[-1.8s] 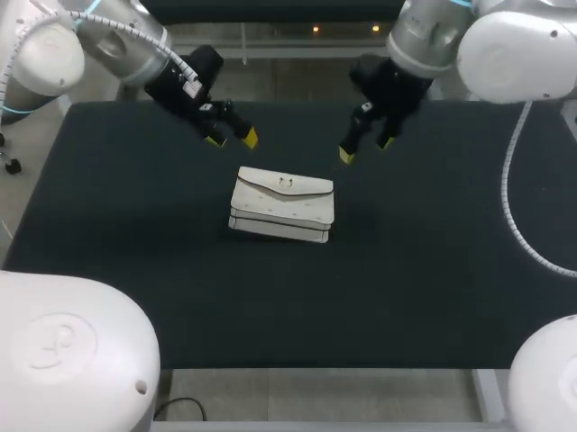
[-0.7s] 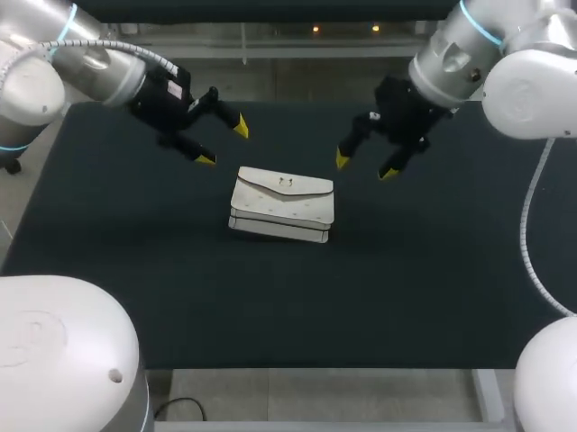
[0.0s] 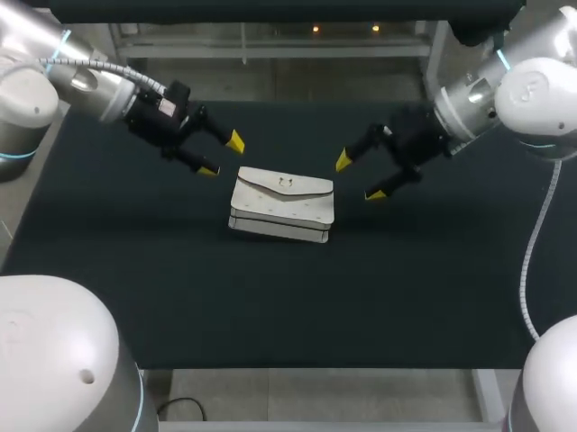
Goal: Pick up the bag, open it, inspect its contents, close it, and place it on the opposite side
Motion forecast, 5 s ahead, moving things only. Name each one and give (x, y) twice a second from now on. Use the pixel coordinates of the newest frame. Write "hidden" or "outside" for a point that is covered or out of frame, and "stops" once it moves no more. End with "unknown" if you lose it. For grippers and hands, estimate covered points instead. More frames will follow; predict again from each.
robot's left gripper: (224, 156) (229, 162) (233, 170) (233, 176) (238, 177) (241, 179) (240, 181) (238, 183) (239, 180) (238, 182) (231, 179)
robot's right gripper: (359, 181) (347, 195) (340, 196) (335, 194) (333, 196) (330, 194) (327, 193) (327, 193) (327, 192) (328, 193) (339, 190)

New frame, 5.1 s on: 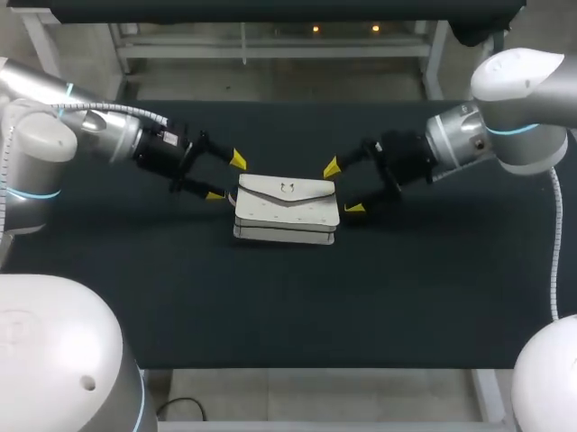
white handbag: (286, 210) (286, 210) (286, 210) (286, 210) (286, 210) (286, 210) (289, 210) (305, 213) (326, 214) (336, 214) (349, 208)
robot's left gripper: (229, 178) (215, 176) (197, 170) (193, 176) (191, 177) (190, 177) (191, 177) (187, 171) (177, 168) (169, 158) (164, 157)
robot's right gripper: (341, 191) (350, 196) (346, 207) (340, 211) (336, 210) (335, 209) (336, 210) (352, 206) (376, 203) (387, 200) (390, 197)

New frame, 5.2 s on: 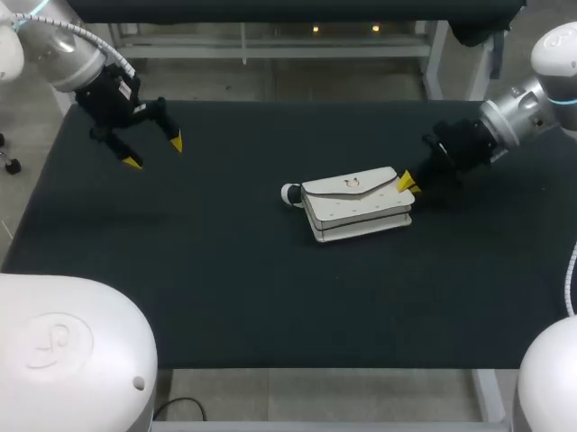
white handbag: (356, 204) (391, 190) (420, 181) (444, 176) (457, 172) (472, 168) (491, 161) stops
robot's left gripper: (156, 152) (145, 147) (133, 143) (120, 140) (121, 137) (99, 129) (92, 124) (85, 122) (79, 116) (84, 117) (99, 119)
robot's right gripper: (405, 189) (437, 174) (467, 167) (500, 165) (503, 165) (524, 157) (542, 151) stops

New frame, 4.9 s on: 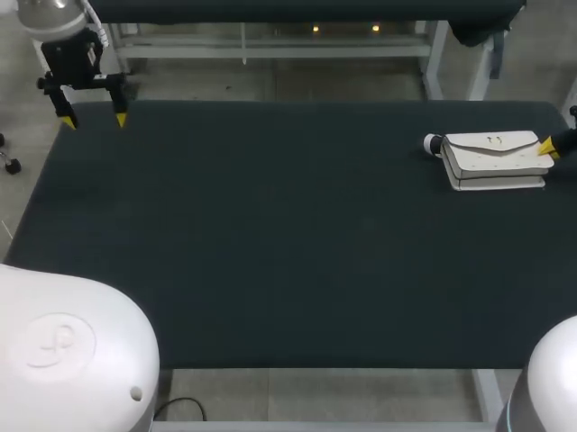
white handbag: (495, 160) (495, 161) (495, 160) (494, 157) (503, 145) (520, 136) stops
robot's right gripper: (546, 153) (542, 156) (544, 159) (543, 149) (552, 140) (569, 133) (562, 139) (566, 135) (572, 136) outside outside

